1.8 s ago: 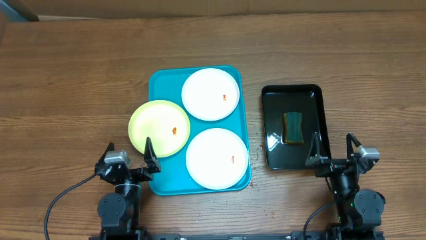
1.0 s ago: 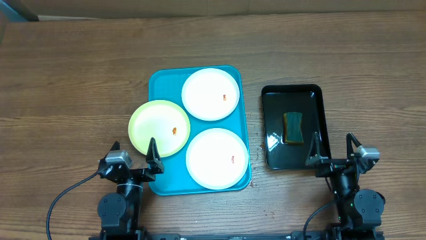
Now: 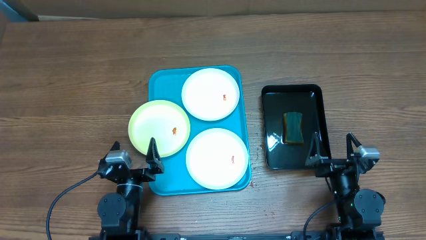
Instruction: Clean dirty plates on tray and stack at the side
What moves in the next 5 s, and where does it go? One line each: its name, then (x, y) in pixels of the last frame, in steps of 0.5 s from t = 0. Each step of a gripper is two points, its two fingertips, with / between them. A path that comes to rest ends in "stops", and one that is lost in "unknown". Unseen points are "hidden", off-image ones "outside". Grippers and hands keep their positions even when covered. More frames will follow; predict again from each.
robot's left gripper: (118, 143)/(151, 139) (118, 143)/(151, 139) (118, 143)/(151, 139) (118, 143)/(151, 139) (118, 143)/(151, 139) (118, 143)/(151, 139) (118, 143)/(151, 139) (118, 143)/(151, 139) (118, 143)/(151, 139) (116, 142)/(150, 138) (128, 138)/(160, 140)

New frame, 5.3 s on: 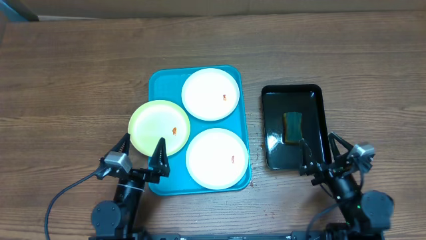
green and yellow sponge: (293, 128) (293, 128) (293, 128) (293, 128) (294, 129) (294, 135) (295, 135) (296, 135) (296, 136) (295, 138) (294, 142)
robot's left gripper: (128, 135)/(161, 139) (129, 118)/(163, 118) (146, 119)/(174, 112) (148, 133)/(177, 127) stops
robot's right gripper: (302, 141)/(330, 134) (311, 116)/(345, 116) (290, 109)/(318, 114) (289, 122)/(309, 129) (289, 125)/(298, 128) (294, 132)/(294, 132) (289, 126)/(304, 130) (292, 137)/(292, 137) (290, 121)/(306, 127) (296, 131)/(296, 131) (282, 126)/(296, 129)

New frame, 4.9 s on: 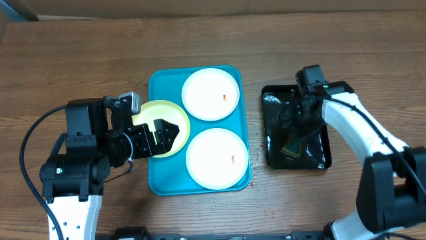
green and yellow sponge: (294, 143) (292, 138) (291, 134) (286, 133) (283, 134) (279, 144) (260, 150) (245, 156) (235, 160) (226, 161) (221, 155)
robot's left gripper: (147, 134)/(178, 129) (147, 134)/(178, 128) (147, 133)/(178, 129) (147, 133)/(178, 129) (152, 141)/(177, 141) (173, 143)/(174, 143) (186, 151)/(186, 151) (179, 165)/(191, 163) (186, 163)/(187, 163) stops
robot's right gripper: (285, 128)/(292, 129) (284, 140)/(299, 147) (291, 135)/(293, 136) (279, 124)/(297, 127) (283, 131)/(283, 131) (285, 138)/(285, 138) (261, 154)/(261, 154) (248, 158)/(248, 158) (240, 158)/(240, 158) (224, 162)/(224, 162) (222, 159)/(222, 159)

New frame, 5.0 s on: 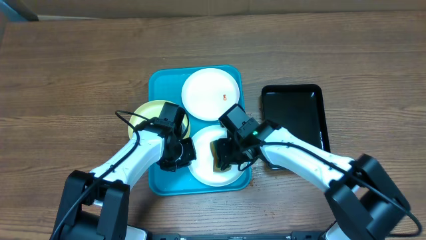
white plate: (218, 156) (218, 155) (218, 155) (218, 154) (216, 154) (214, 155) (204, 155) (201, 149) (208, 140) (213, 133) (210, 131)
green and yellow sponge: (221, 155) (224, 158) (238, 156) (247, 142) (241, 143) (262, 131) (283, 131) (281, 135) stops
robot's left gripper: (187, 161)/(187, 161) (187, 162)/(187, 162) (187, 162)/(187, 162) (187, 163)/(187, 163) (185, 162)/(185, 162) (183, 160)/(183, 160) (172, 156)/(172, 156) (171, 145)/(171, 145) (180, 140)/(180, 140) (188, 131)/(189, 131) (189, 126)/(189, 126)
robot's right gripper: (222, 159)/(222, 159) (224, 161)/(224, 161) (244, 156)/(244, 156) (252, 140)/(252, 140) (242, 141)/(242, 141) (266, 126)/(266, 126) (284, 126)/(285, 126) (269, 126)/(295, 132) stops

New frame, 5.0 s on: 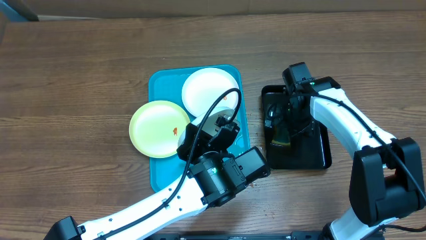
white plate: (210, 131) (210, 131) (189, 125) (128, 116) (90, 119) (87, 121) (84, 123) stops
green and yellow sponge: (281, 135) (281, 135) (281, 135) (281, 135) (281, 135) (281, 135) (281, 135) (281, 135) (283, 137) (295, 143) (294, 145)
robot's left gripper: (189, 126)/(189, 126) (190, 124)/(190, 124) (166, 125)/(167, 125) (88, 132)/(88, 132) (52, 134)/(52, 134) (57, 137)/(57, 137) (51, 148)/(70, 128) (99, 121)/(122, 110) (106, 133)/(130, 123) (108, 136)/(132, 126) (108, 136)/(132, 126)
robot's right gripper: (268, 125)/(295, 131) (268, 125)/(295, 131) (268, 126)/(295, 132) (268, 126)/(296, 133) (269, 129)/(296, 135) (269, 129)/(297, 136) (270, 131)/(297, 137) (276, 128)/(293, 130) (284, 136)/(285, 136) (289, 131)/(300, 133) (293, 136)/(293, 136)

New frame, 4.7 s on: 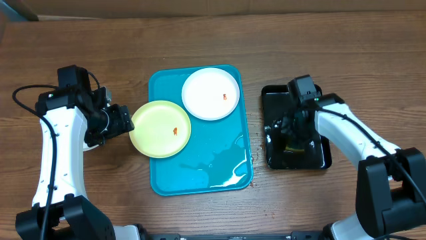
yellow-green plate: (160, 129) (160, 129) (161, 129) (164, 129) (165, 129) (159, 127) (157, 127) (159, 128) (169, 134) (182, 145) (187, 145)
green and yellow sponge: (295, 143) (294, 145) (292, 148) (292, 149) stops
robot's left gripper: (108, 136)/(132, 126) (108, 135)/(132, 126) (114, 135)/(137, 129) (131, 129)/(146, 128) (133, 127)/(136, 127) (137, 135)/(137, 135) (125, 134)/(141, 132) (120, 136)/(132, 134) (134, 134)/(134, 134) (157, 145)/(157, 145) (149, 142)/(166, 140)
robot's right gripper: (287, 130)/(298, 132) (293, 138)/(294, 138) (293, 140)/(293, 140) (291, 142)/(291, 142) stops

